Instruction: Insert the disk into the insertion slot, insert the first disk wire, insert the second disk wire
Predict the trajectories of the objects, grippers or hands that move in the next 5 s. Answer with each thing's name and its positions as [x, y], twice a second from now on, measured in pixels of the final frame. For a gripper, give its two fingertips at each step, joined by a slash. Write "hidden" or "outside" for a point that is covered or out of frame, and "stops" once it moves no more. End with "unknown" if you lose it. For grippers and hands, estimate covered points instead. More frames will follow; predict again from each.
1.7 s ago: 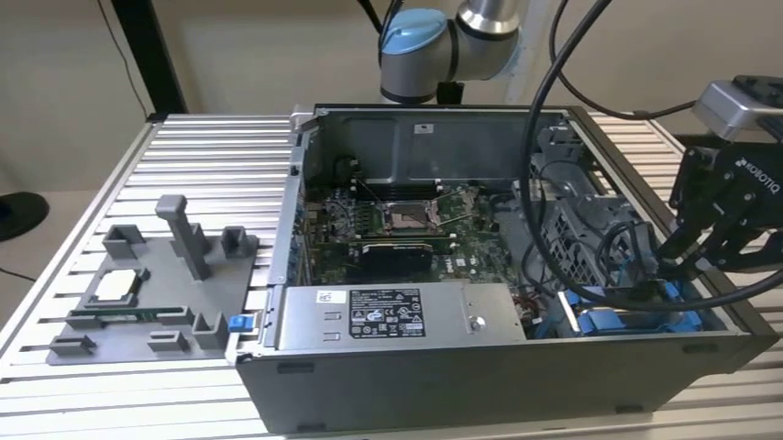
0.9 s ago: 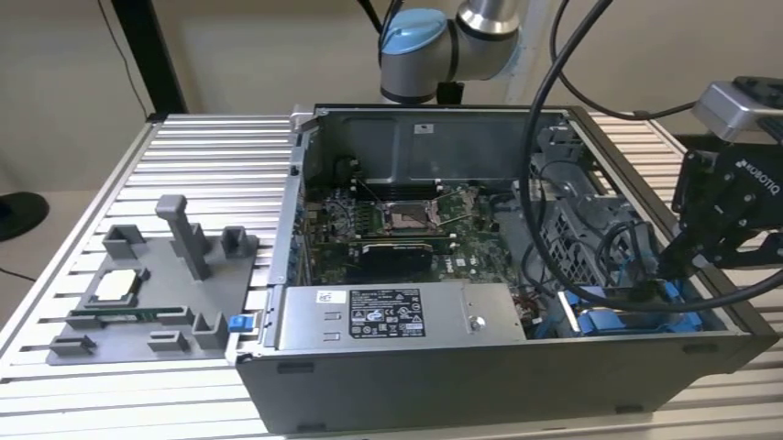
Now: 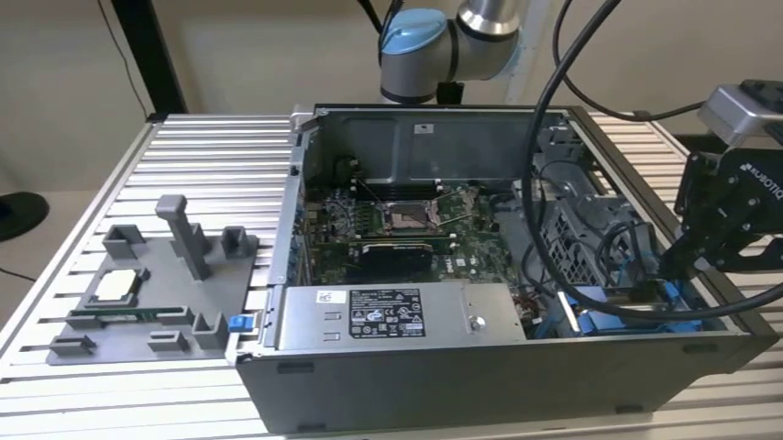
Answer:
black disk cable: [625, 248] [625, 248] [626, 247] [627, 243] [628, 239] [626, 235] [619, 234] [614, 234] [613, 237] [611, 240] [610, 243]
gripper: [661, 225]/[711, 296] [660, 225]/[710, 296] [673, 266]/[673, 266] [674, 265]/[674, 265] [681, 252]/[681, 252] [669, 250]/[669, 250] [653, 250]/[653, 250] [655, 251]/[655, 251] [656, 253]/[656, 253] [647, 258]/[647, 258] [642, 264]/[642, 264]

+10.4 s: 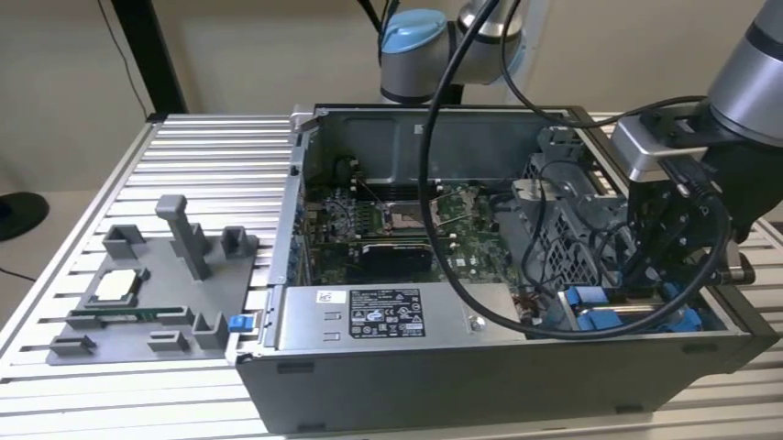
gripper: [635, 276]/[635, 276] [635, 277]/[635, 277] [634, 278]/[634, 278] [633, 279]/[633, 279] [632, 282]/[632, 282] [630, 284]/[630, 284] [616, 241]/[661, 313] [625, 227]/[674, 300] [636, 210]/[689, 284] stops

